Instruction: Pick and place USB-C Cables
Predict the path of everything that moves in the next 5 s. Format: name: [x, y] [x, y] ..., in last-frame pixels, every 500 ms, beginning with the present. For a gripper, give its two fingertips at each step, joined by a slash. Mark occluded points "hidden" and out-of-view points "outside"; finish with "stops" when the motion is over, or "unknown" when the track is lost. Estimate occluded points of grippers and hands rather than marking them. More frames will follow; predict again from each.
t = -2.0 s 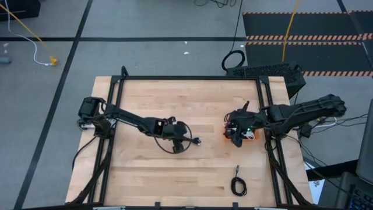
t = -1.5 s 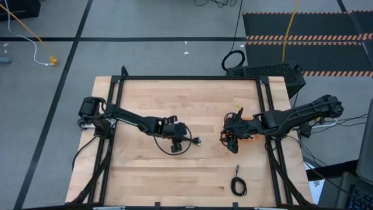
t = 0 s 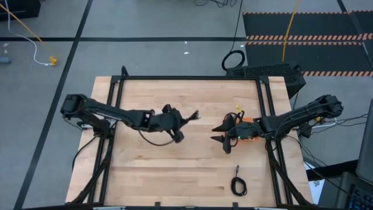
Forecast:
black bundled cable: [193, 117] [202, 126] [207, 128] [207, 130] [208, 131] [211, 129] [218, 123] [231, 121] [236, 122] stops
robot's left gripper: [187, 121]/[187, 122] [197, 131]/[197, 132] [204, 133]/[204, 134] [204, 137]/[204, 137] [204, 139]/[204, 139] [203, 137]/[204, 140] [197, 132]/[199, 139] stops
robot's right gripper: [211, 136]/[212, 130] [218, 132]/[217, 126] [214, 137]/[212, 130] [206, 137]/[205, 130] [199, 136]/[198, 131] [198, 133]/[198, 132] [209, 124]/[209, 123] [229, 126]/[230, 125] [238, 131]/[240, 127] [238, 130]/[241, 125] [230, 142]/[232, 137]

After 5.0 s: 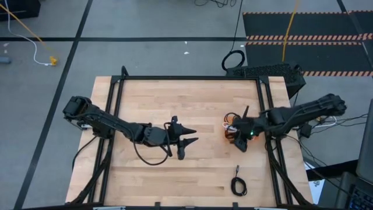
black coiled cable: [239, 184] [239, 184] [239, 184] [239, 184] [239, 183] [233, 177] [215, 141] [229, 133] [242, 131] stops
orange tray: [241, 129] [241, 129] [241, 129] [241, 129] [241, 129] [241, 129] [241, 129] [245, 131] [248, 132] stops
white bundled cable: [239, 131] [239, 131] [239, 131] [239, 131] [239, 131] [239, 131] [239, 131] [242, 134] [245, 136] stops
robot's left gripper: [196, 131]/[198, 138] [196, 132]/[198, 138] [195, 135]/[196, 141] [193, 141]/[195, 148] [192, 144]/[193, 151] [192, 144]/[193, 151] [192, 144]/[193, 150] [192, 143]/[193, 149] [192, 141]/[194, 147] [192, 141]/[194, 147] [191, 138]/[193, 144]
robot's right gripper: [230, 142]/[232, 137] [234, 166]/[235, 160] [240, 180]/[242, 175] [239, 185]/[242, 181] [241, 181]/[242, 179] [232, 185]/[232, 185] [210, 142]/[210, 142] [240, 116]/[240, 116] [249, 124]/[250, 124] [242, 125]/[245, 122] [231, 124]/[233, 121]

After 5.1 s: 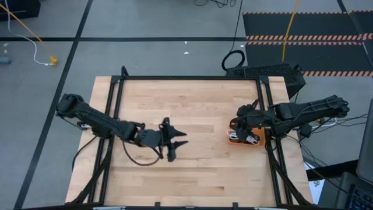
robot's left gripper: [188, 135]/[189, 141] [160, 113]/[163, 119] [134, 101]/[138, 105] [126, 101]/[130, 104] [145, 120]/[147, 124] [154, 136]/[153, 142] stops
robot's right gripper: [230, 126]/[231, 122] [235, 120]/[237, 116] [233, 121]/[234, 117] [224, 129]/[225, 126] stops

